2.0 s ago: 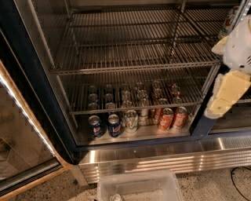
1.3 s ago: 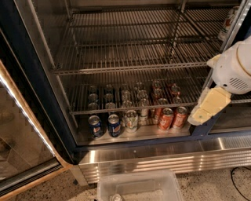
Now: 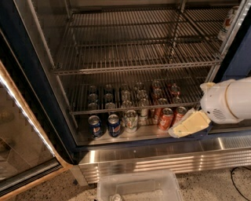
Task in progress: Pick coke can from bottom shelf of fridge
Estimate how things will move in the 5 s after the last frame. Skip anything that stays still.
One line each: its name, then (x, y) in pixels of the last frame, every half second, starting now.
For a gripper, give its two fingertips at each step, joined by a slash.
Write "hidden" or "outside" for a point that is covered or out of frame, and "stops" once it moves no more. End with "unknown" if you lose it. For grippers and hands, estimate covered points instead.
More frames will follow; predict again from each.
robot gripper with yellow fingers: (171, 133)/(201, 86) (165, 132)/(197, 91) (159, 132)/(194, 96) (154, 138)/(190, 112) (151, 140)/(189, 124) (151, 139)/(188, 125) (149, 135)/(186, 127) (148, 133)/(184, 128) (145, 132)/(182, 128) (141, 132)/(179, 130) (140, 134)/(178, 132)

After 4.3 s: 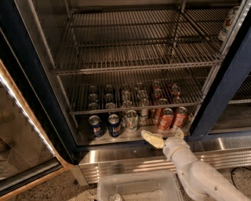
robot gripper with yellow fingers: (142, 132)/(179, 129) (140, 133)/(178, 131) (139, 135)/(177, 133) (140, 132)/(178, 131) (142, 126)/(180, 128) (146, 122)/(179, 123) (150, 117)/(178, 119) (150, 117)/(178, 120) (149, 120)/(182, 122) (149, 121)/(181, 123) (147, 121)/(179, 122)

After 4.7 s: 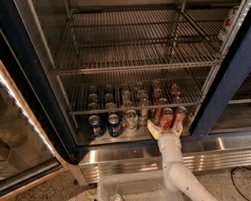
red coke can: (166, 119) (166, 119) (166, 119) (166, 119) (165, 119) (165, 118) (165, 118) (164, 118) (162, 118) (160, 117) (159, 117)
robot gripper with yellow fingers: (149, 121)/(180, 123) (146, 121)/(178, 121) (145, 120)/(177, 119) (146, 118)/(176, 118) (147, 115)/(176, 116) (147, 114)/(175, 114) (146, 115)/(174, 115) (146, 117)/(173, 117) (147, 116)/(172, 116) (150, 114)/(169, 116) (151, 114)/(168, 115)

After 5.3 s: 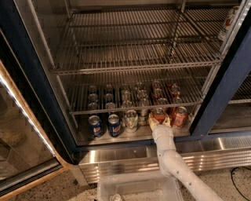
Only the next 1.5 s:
red coke can: (159, 117) (162, 118) (166, 119) (170, 125)
robot gripper with yellow fingers: (151, 114)/(168, 115) (153, 115)/(171, 117) (156, 117)/(175, 119) (160, 122)/(180, 125)

